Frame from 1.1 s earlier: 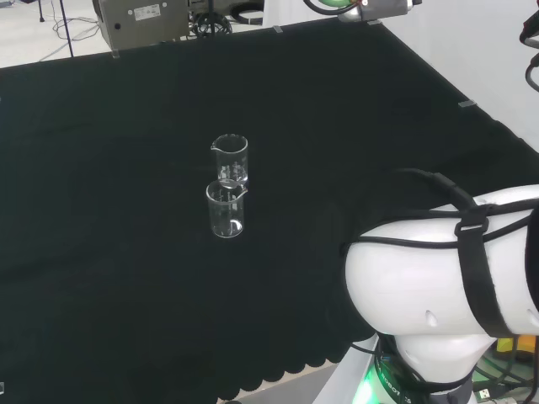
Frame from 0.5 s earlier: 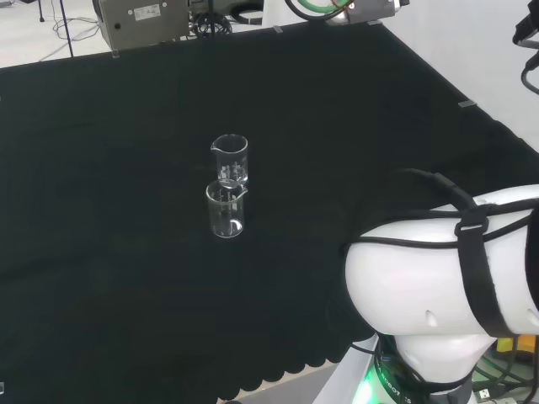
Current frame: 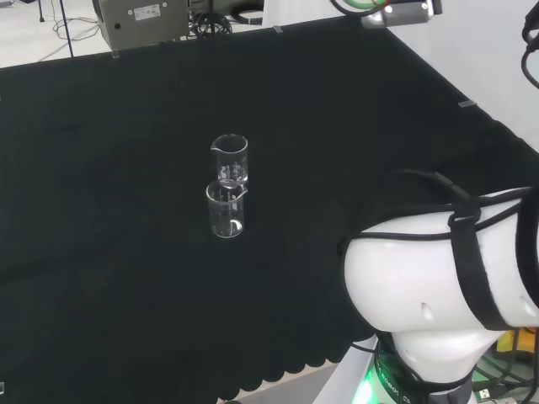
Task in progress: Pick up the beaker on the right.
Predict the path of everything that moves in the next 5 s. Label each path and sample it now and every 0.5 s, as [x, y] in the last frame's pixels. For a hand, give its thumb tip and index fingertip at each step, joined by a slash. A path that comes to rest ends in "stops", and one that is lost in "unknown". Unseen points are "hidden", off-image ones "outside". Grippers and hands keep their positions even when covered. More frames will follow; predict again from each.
black and white robot hand: outside [327, 7]/[339, 0] [321, 50]/[333, 28] [300, 80]/[309, 46] [280, 100]/[285, 63] [267, 123]/[266, 83] [257, 139]/[253, 100] [255, 152]/[249, 115] [250, 157]/[242, 119] [244, 161]/[235, 123] [239, 165]/[229, 126]

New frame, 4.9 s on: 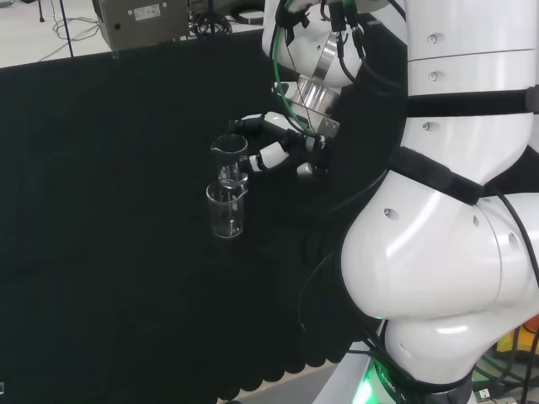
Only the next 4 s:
clear glass beaker: [231, 161] [231, 161] [231, 161] [231, 161] [233, 156] [237, 145] [242, 133] [254, 123] [264, 118]
black and white robot hand: [240, 165]/[229, 126] [234, 166]/[226, 126] [228, 166]/[221, 128] [225, 167]/[220, 135] [225, 164]/[222, 136] [228, 154]/[227, 126] [232, 144]/[231, 116] [244, 136]/[243, 106] [255, 131]/[252, 99]

